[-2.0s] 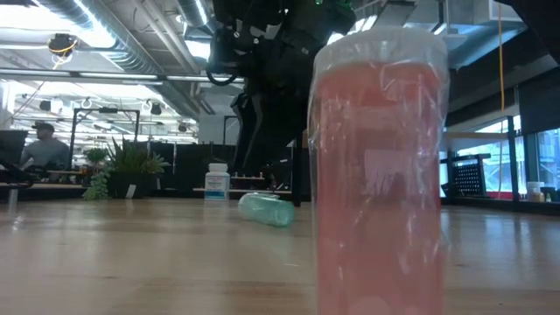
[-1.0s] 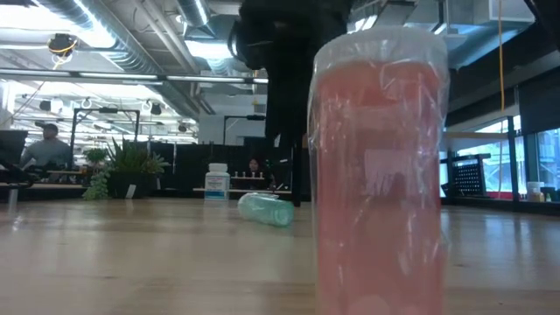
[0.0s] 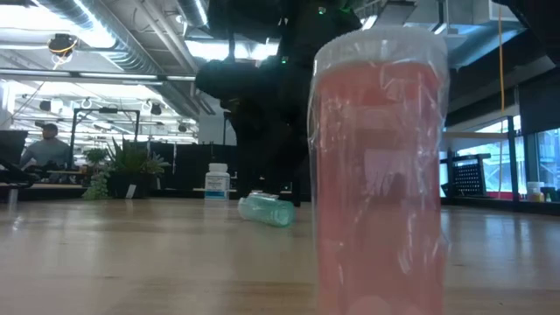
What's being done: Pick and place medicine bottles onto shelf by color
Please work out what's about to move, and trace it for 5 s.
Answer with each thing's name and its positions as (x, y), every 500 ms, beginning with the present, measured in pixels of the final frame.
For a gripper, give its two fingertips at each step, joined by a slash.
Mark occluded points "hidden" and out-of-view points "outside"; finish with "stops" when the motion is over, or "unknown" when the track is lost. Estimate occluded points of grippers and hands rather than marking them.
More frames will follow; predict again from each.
translucent green pill bottle: (266, 210) (270, 210) (274, 210) (277, 210) (280, 211) (284, 211) (294, 213) stops
robot's left gripper: outside outside outside outside outside outside outside outside outside (181, 56)/(211, 36) (262, 104)/(295, 84)
robot's right gripper: (244, 186)/(267, 192) (241, 203)/(264, 208) (246, 209)/(269, 211) (258, 212)/(283, 214) (248, 186)/(271, 187) (260, 187)/(287, 190) (292, 187)/(320, 187) (312, 104)/(329, 97) (309, 18)/(309, 21) outside outside

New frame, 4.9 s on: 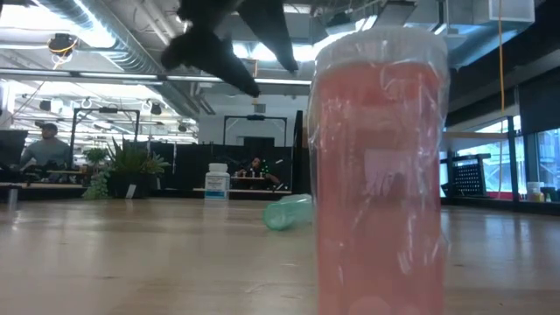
translucent green pill bottle: (291, 212) (291, 212) (291, 212) (291, 212) (291, 212) (283, 212) (278, 202) (272, 192) (275, 159) (269, 128) (246, 127)
robot's left gripper: (260, 94)/(293, 71) (279, 128)/(310, 109) (295, 155)/(326, 141) (291, 177)/(323, 168) (291, 198)/(324, 194) (288, 214)/(319, 215) (290, 216)/(313, 217) (294, 201)/(307, 202) (298, 162)/(311, 161) (283, 117)/(297, 115) (252, 120)/(265, 117)

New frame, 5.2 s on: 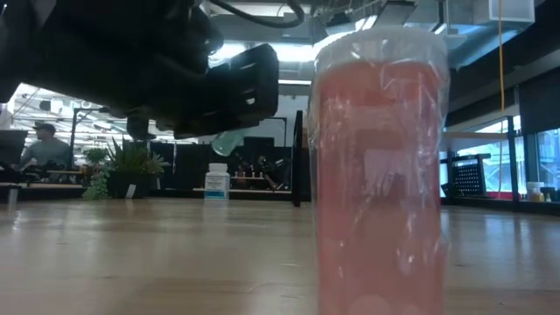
translucent green pill bottle: (235, 133) (228, 139) (222, 145) (217, 118) (213, 58) hidden hidden hidden hidden hidden (227, 3)
robot's left gripper: (246, 123)/(258, 121) (241, 137)/(254, 135) (242, 143)/(254, 142) (247, 128)/(259, 127) (265, 43)/(271, 31) outside outside outside outside outside outside

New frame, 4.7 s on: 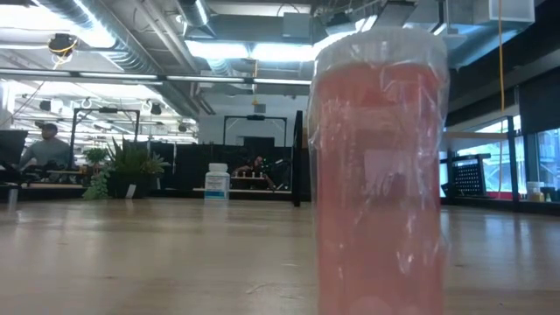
translucent green pill bottle: hidden (227, 3) (224, 20) (248, 12) hidden hidden (318, 17) (324, 45) (322, 51) hidden hidden
robot's left gripper: outside (276, 0)/outside (280, 24)/(287, 21) (277, 7)/outside outside outside outside (342, 32)/(343, 23) (341, 31)/(342, 22) (375, 52)/(377, 44) (387, 89)/(390, 82)

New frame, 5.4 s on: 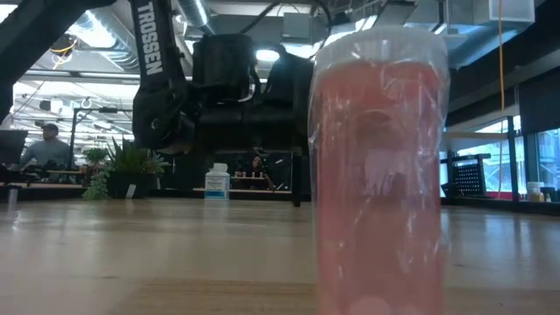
robot's left gripper: (387, 126)/(392, 119) (380, 181)/(387, 174) (376, 192)/(386, 181) (379, 165)/(390, 151) (334, 114)/(339, 102) (284, 91)/(286, 82) (277, 94)/(280, 86) stops
robot's right gripper: outside outside outside outside outside outside outside (418, 108)/(394, 113) (398, 127)/(382, 132) (410, 124)/(391, 131) (426, 177)/(394, 176)

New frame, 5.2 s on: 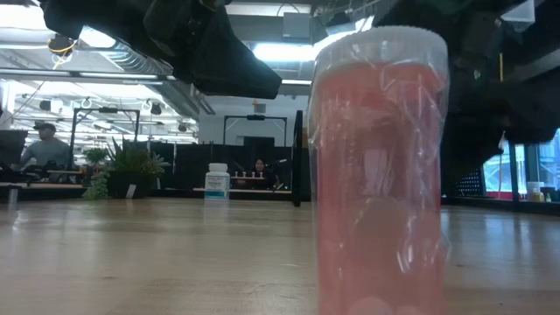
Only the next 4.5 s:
translucent green pill bottle: hidden hidden hidden hidden (471, 124) (507, 148) (519, 182) (522, 217) stops
robot's left gripper: (277, 95)/(281, 86) (277, 95)/(280, 86) (277, 95)/(280, 86) (277, 95)/(280, 87) (278, 95)/(278, 84) (277, 96)/(277, 86) (277, 96)/(277, 86) (277, 96)/(278, 86) (277, 96)/(278, 86) (297, 79)/(300, 73)
robot's right gripper: (422, 195)/(391, 190) (414, 218)/(385, 208) (403, 216)/(387, 210) (423, 188)/(412, 189) (476, 109)/(471, 120) (545, 108)/(540, 117) outside/(555, 168) (557, 170)/(535, 180) (522, 143)/(503, 151) (470, 65)/(460, 77)

